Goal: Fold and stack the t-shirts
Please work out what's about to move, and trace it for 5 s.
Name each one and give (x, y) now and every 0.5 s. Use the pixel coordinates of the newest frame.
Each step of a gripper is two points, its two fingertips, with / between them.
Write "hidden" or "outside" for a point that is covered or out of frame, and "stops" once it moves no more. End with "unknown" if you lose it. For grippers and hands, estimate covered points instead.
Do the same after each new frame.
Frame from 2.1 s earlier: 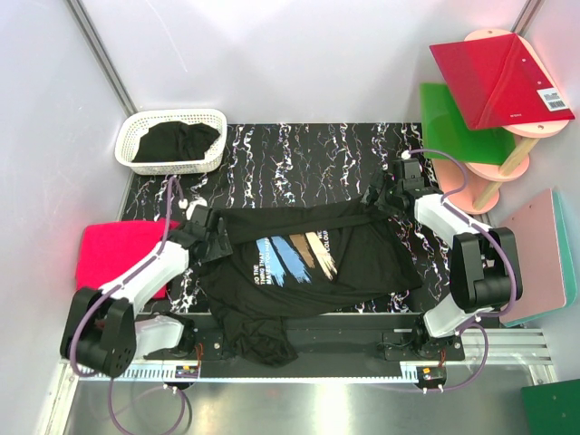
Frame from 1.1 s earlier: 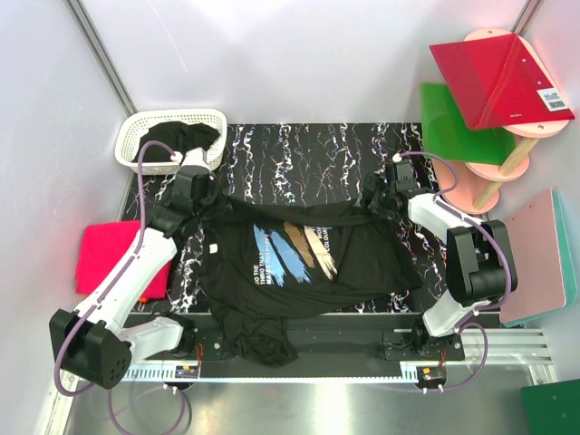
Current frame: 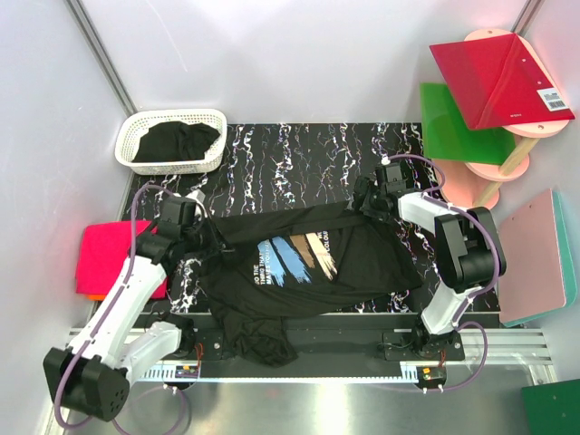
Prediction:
left gripper: (223, 252)/(233, 248) (226, 254)/(238, 248) (208, 274)/(223, 264) (232, 270)/(255, 266) (242, 262)/(268, 261) (229, 257)/(255, 253) (227, 261)/(253, 258) (227, 262)/(254, 259) (228, 264)/(255, 261) (220, 251)/(241, 245) (225, 232)/(250, 228)
right gripper: (348, 208)/(365, 216) (343, 208)/(360, 215) (341, 208)/(358, 215) (337, 208)/(355, 215) (334, 216)/(353, 222) (337, 230)/(357, 236) (343, 226)/(360, 237) (340, 213)/(353, 232) (339, 207)/(352, 229) (357, 210)/(368, 228) (352, 208)/(362, 221)

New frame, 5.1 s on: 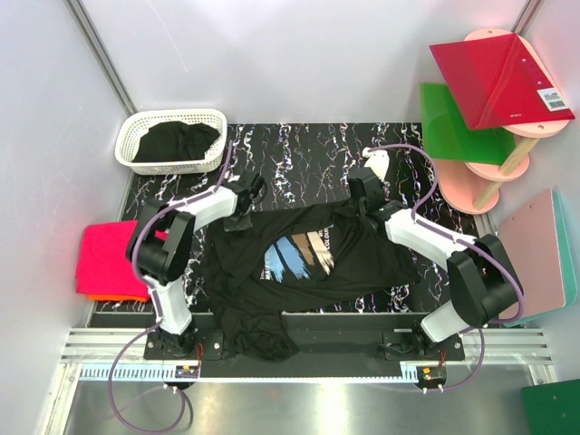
black t-shirt with brush-stroke print: (299, 266) (292, 251) (288, 248) stops
left gripper: (226, 230)/(251, 227) (220, 213)/(247, 208) (210, 213)/(240, 208) (206, 221)/(232, 213) (205, 222)/(230, 215) (205, 222)/(230, 215) (205, 224)/(233, 217) (205, 226)/(236, 219) (205, 228)/(239, 222) (208, 230)/(242, 226) (212, 230)/(246, 227)
right gripper: (351, 208)/(361, 220) (316, 215)/(336, 221) (279, 235)/(296, 240) (251, 254)/(271, 254) (242, 246)/(261, 246) (249, 244)/(261, 246) (262, 239)/(275, 246) (274, 233)/(289, 246) (295, 226)/(311, 242) (346, 211)/(361, 215) (352, 207)/(367, 214)

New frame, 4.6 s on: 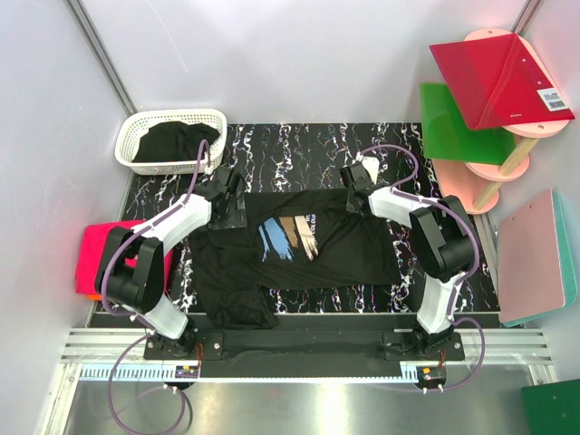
left gripper: (211, 229)/(246, 226) (212, 230)/(246, 227) (213, 231)/(247, 228) (213, 231)/(247, 227) (216, 225)/(241, 221) (216, 217)/(241, 214) (210, 213)/(235, 211) (205, 211)/(232, 208) (207, 206)/(233, 203) (209, 201)/(234, 199) (212, 208)/(240, 205)
right gripper: (347, 209)/(362, 215) (353, 207)/(368, 214) (359, 204)/(375, 213) (367, 207)/(380, 216) (358, 198)/(373, 208) (352, 194)/(367, 203) (356, 193)/(369, 201) (358, 190)/(370, 198) (360, 189)/(372, 197) (365, 188)/(377, 197) (352, 193)/(372, 201)

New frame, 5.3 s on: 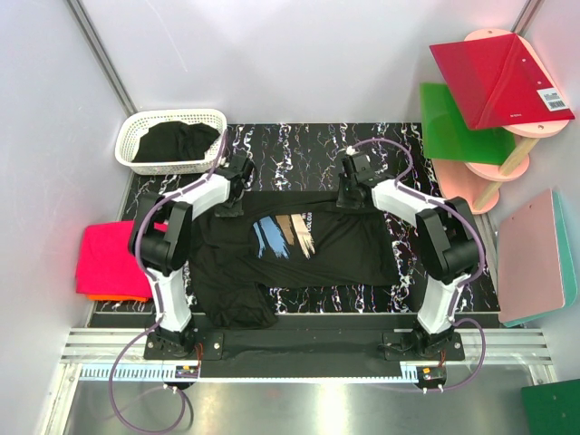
black t-shirt with brush-stroke print: (285, 247) (285, 244) (287, 239) (296, 227) stops
left gripper: (217, 216)/(243, 214) (222, 205)/(248, 204) (224, 196)/(250, 195) (222, 189)/(247, 188) (212, 212)/(242, 207) (222, 262)/(257, 263) (230, 286)/(263, 289) (226, 300)/(255, 303) (226, 309)/(254, 314) (227, 311)/(254, 315) (226, 307)/(250, 311)
right gripper: (337, 206)/(361, 208) (331, 203)/(356, 204) (328, 194)/(354, 195) (335, 185)/(359, 186) (352, 195)/(376, 201) (363, 240)/(382, 249) (367, 255)/(385, 265) (371, 256)/(388, 268) (382, 259)/(399, 275) stops

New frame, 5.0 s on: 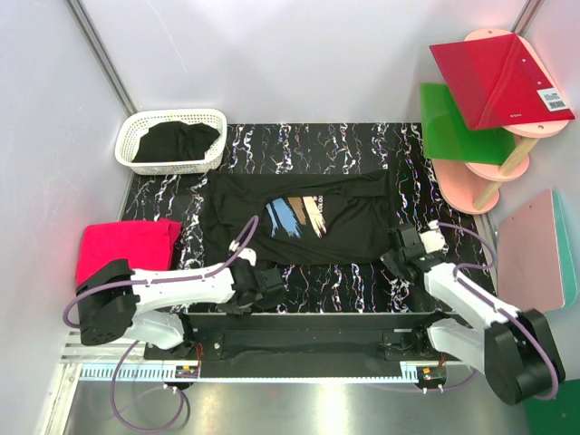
black t-shirt with brush-stroke print: (296, 227) (296, 226) (297, 222) (297, 222) (298, 220) (298, 218) (298, 216) (299, 212) (300, 208) (301, 205) (302, 204)
left gripper: (224, 310)/(248, 314) (246, 276)/(264, 276) (246, 253)/(261, 251) (245, 256)/(259, 254) (246, 248)/(261, 245) (248, 239)/(262, 237) (249, 231)/(264, 228) (247, 213)/(261, 209) (244, 194)/(258, 190) (242, 184)/(256, 179) (224, 201)/(242, 196)
right gripper: (382, 258)/(396, 274) (383, 245)/(397, 259) (376, 248)/(393, 262) (383, 251)/(399, 265) (382, 245)/(397, 259) (381, 239)/(395, 253) (380, 233)/(393, 246) (374, 221)/(388, 233) (369, 208)/(383, 220) (361, 197)/(378, 210) (349, 190)/(368, 200)

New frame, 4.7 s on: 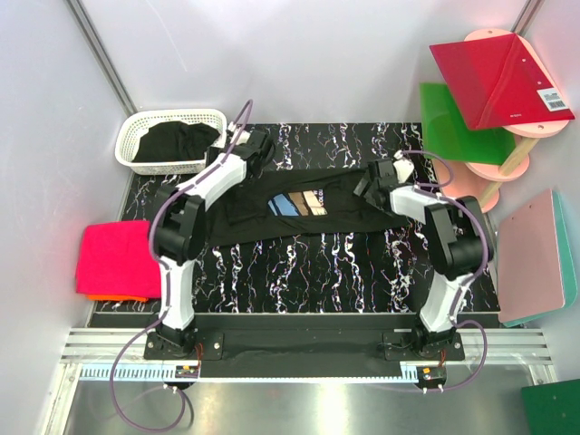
left gripper: (241, 184)/(256, 179) (208, 217)/(227, 214) (191, 221)/(209, 205) (173, 211)/(188, 200) stops
right gripper: (355, 192)/(375, 207) (342, 188)/(361, 194) (258, 193)/(271, 218) (211, 219)/(231, 240) (207, 223)/(229, 244) (205, 225)/(227, 246) (204, 226)/(226, 247) (204, 225)/(225, 246) (205, 225)/(225, 244) (210, 224)/(226, 238) (211, 221)/(229, 240)

